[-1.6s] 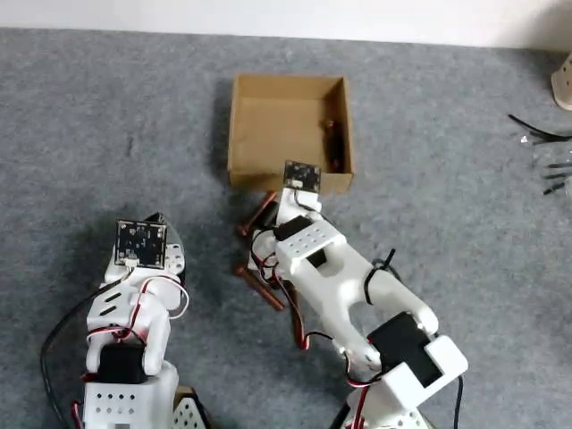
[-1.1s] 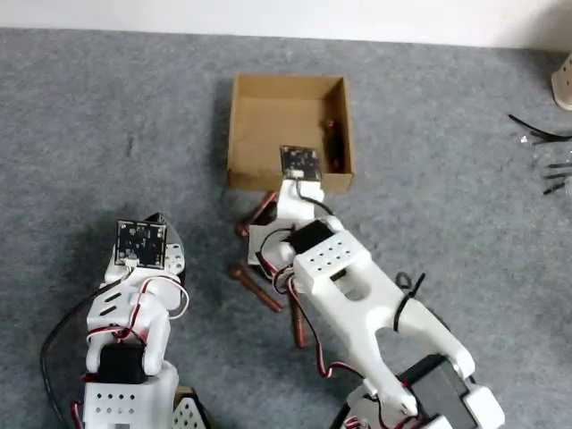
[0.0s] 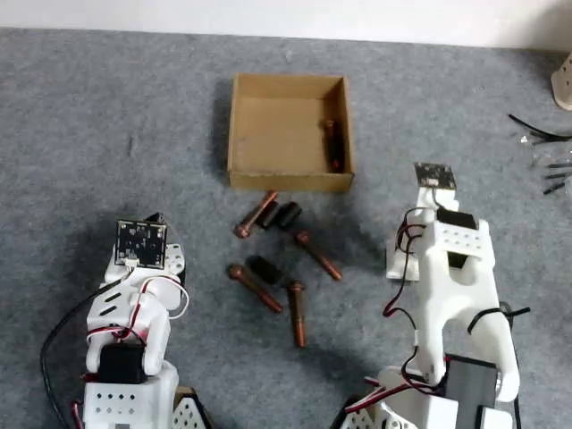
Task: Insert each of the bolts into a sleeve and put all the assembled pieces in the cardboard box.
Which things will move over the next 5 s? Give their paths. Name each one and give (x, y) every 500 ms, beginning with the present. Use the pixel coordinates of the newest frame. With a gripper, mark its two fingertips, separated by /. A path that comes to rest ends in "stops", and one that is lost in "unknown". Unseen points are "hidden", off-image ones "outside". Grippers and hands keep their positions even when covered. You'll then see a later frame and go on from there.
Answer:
right gripper: (401, 260)/(419, 261) (399, 262)/(416, 264) (396, 264)/(413, 267) (393, 266)/(410, 270) (389, 271)/(407, 275) (389, 278)/(407, 281) (392, 275)/(410, 277) (393, 267)/(411, 268) (391, 261)/(409, 263) (391, 252)/(409, 255) (385, 245)/(403, 248)

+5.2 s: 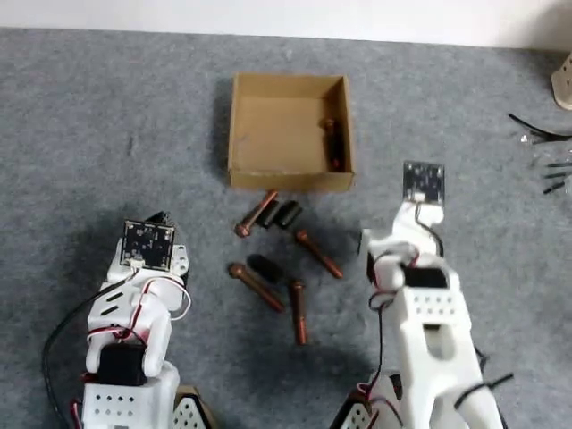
copper bolt: (256, 287) (256, 287) (256, 287) (258, 286) (258, 285) (249, 293) (235, 302) (229, 291) (228, 269) (225, 245) (216, 218)
left gripper: (163, 212)/(168, 213) (195, 245)/(213, 246) (227, 278)/(257, 280) (236, 281)/(276, 274) (232, 279)/(266, 269) (228, 284)/(246, 276) (223, 287)/(235, 282) (221, 275)/(234, 272) (221, 253)/(235, 252) (217, 233)/(232, 232) (207, 215)/(224, 214)
right gripper: (382, 243)/(400, 245) (378, 238)/(396, 240) (374, 233)/(392, 235) (373, 231)/(391, 233) (373, 231)/(391, 233) (373, 231)/(391, 233) (373, 231)/(391, 233) (371, 229)/(389, 231) (369, 225)/(387, 226) (364, 223)/(383, 223) (357, 223)/(376, 223)

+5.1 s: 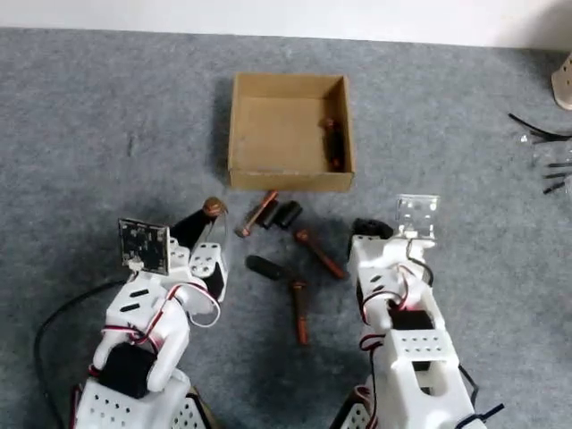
black sleeve: (366, 229) (320, 209) (284, 219) (286, 221) (288, 222) (287, 222) (287, 223) (285, 226) stops
copper bolt: (214, 213) (213, 181) (245, 193) (257, 200) (267, 203) (267, 200) (267, 198) (269, 203) (271, 209) (273, 216) (279, 222)
left gripper: (206, 212)/(223, 210) (198, 174)/(218, 173) (221, 182)/(245, 180) (236, 188)/(259, 187) (249, 190)/(271, 189) (248, 188)/(271, 188) (247, 186)/(270, 186) (251, 191)/(273, 191) (255, 199)/(277, 200) (258, 208)/(280, 211) (241, 202)/(302, 228)
right gripper: (356, 223)/(374, 223) (309, 203)/(329, 199) (270, 215)/(291, 206) (273, 218)/(295, 207) (275, 220)/(297, 208) (275, 219)/(295, 208) (273, 220)/(293, 208) (273, 223)/(293, 211) (273, 227)/(294, 215) (273, 229)/(294, 217) (270, 222)/(292, 209)

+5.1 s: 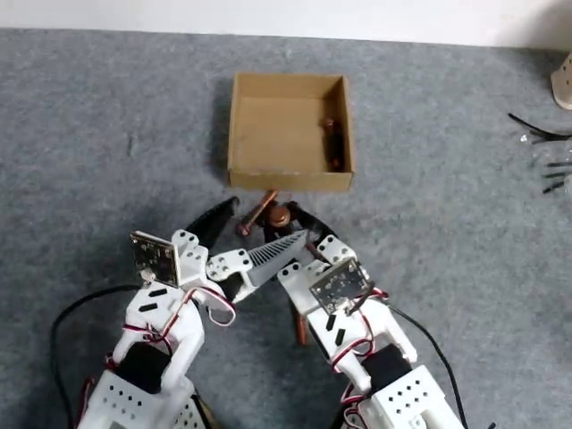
black sleeve: (281, 226) (299, 219) (318, 212) hidden hidden hidden (320, 141) hidden (317, 139) hidden (316, 137)
copper bolt: (281, 223) (299, 215) (317, 207) (318, 151) (318, 106) hidden (320, 141) hidden (317, 140) hidden (317, 140)
left gripper: (236, 200)/(307, 231) (210, 200)/(249, 216) (185, 199)/(191, 201) stops
right gripper: (269, 220)/(291, 206) (287, 210)/(309, 199) (305, 201)/(326, 192) (306, 148)/(326, 142) (307, 108)/(326, 104) (308, 124)/(326, 120) (311, 134)/(329, 131) (307, 138)/(329, 134) (307, 130)/(333, 127) (289, 149)/(316, 143) (264, 210)/(286, 197)

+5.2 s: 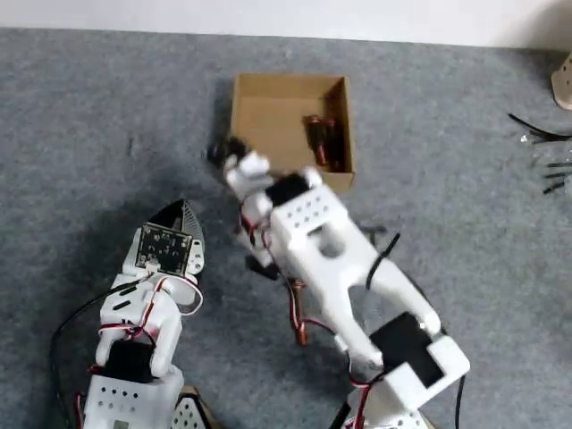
black sleeve: (265, 268) hidden hidden hidden hidden hidden hidden hidden (363, 223) stops
left gripper: (181, 199)/(186, 200) (181, 199)/(186, 200) (181, 199)/(186, 200) (181, 199)/(186, 200) (181, 199)/(186, 200) (181, 199)/(186, 200) (213, 217)/(225, 218) (253, 240)/(273, 240) (282, 253)/(308, 252) (293, 251)/(324, 248) (297, 250)/(323, 242)
right gripper: (256, 240)/(276, 224) (254, 279)/(272, 260) (257, 277)/(271, 261) (260, 276)/(271, 262) (268, 270)/(279, 256) (302, 242)/(317, 232) (324, 231)/(342, 223) (342, 225)/(361, 220) (353, 222)/(373, 218) stops

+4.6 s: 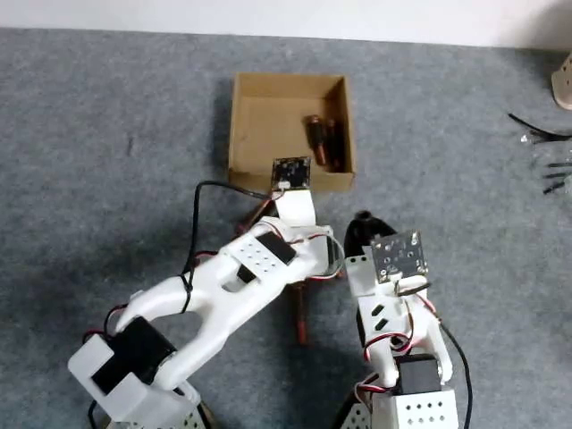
black sleeve: (363, 223) (363, 223) (364, 223) (356, 225) (342, 227) (328, 230) (319, 232) (309, 235) (301, 237) (292, 239) (284, 241)
copper bolt: (319, 254) (318, 254) (318, 255) (306, 241) (288, 217) (270, 193) (275, 201) (280, 209) (280, 211) (272, 205) (264, 198)
copper bolt: (299, 313) (299, 313) (299, 313) (295, 314) (289, 316) (283, 317) stops
left gripper: (296, 250)/(327, 248) (298, 250)/(321, 241) (300, 248)/(315, 239) (292, 235)/(304, 228) (277, 213)/(292, 209) (263, 191)/(279, 189) (264, 196)/(283, 195) (266, 202)/(288, 200) (263, 202)/(287, 201) (254, 197)/(278, 195) (246, 191)/(270, 189)
right gripper: (353, 222)/(373, 218) (353, 222)/(373, 218) (354, 222)/(374, 218) (346, 223)/(366, 218) (331, 224)/(351, 218) (316, 226)/(336, 218) (307, 229)/(327, 220) (298, 232)/(317, 222) (289, 235)/(308, 224) (280, 237)/(300, 226) (272, 240)/(291, 228)

